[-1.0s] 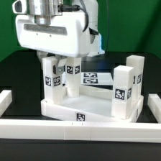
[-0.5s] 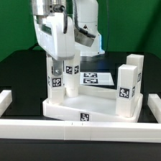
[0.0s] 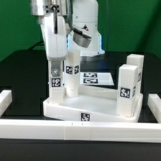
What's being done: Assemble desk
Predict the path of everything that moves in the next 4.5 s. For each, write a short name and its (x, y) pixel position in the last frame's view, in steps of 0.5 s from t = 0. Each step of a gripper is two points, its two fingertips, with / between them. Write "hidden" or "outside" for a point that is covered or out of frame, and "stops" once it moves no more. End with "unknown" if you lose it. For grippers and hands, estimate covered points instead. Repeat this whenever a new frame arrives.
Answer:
white desk leg: (56, 81) (56, 81) (56, 81) (56, 81) (56, 81) (56, 81) (55, 81) (56, 81) (60, 79) (61, 80)
white desktop with attached legs: (96, 98) (96, 98) (96, 98) (96, 98) (96, 98) (96, 98) (96, 99) (98, 99) (102, 98) (102, 98)
gripper: (55, 71)/(55, 74) (52, 70)/(64, 77) (49, 71)/(72, 76) (44, 73)/(73, 75) (41, 73)/(71, 73) (49, 73)/(62, 73) (50, 73)/(62, 74) (52, 72)/(62, 74) (55, 70)/(66, 74) (55, 63)/(74, 68)

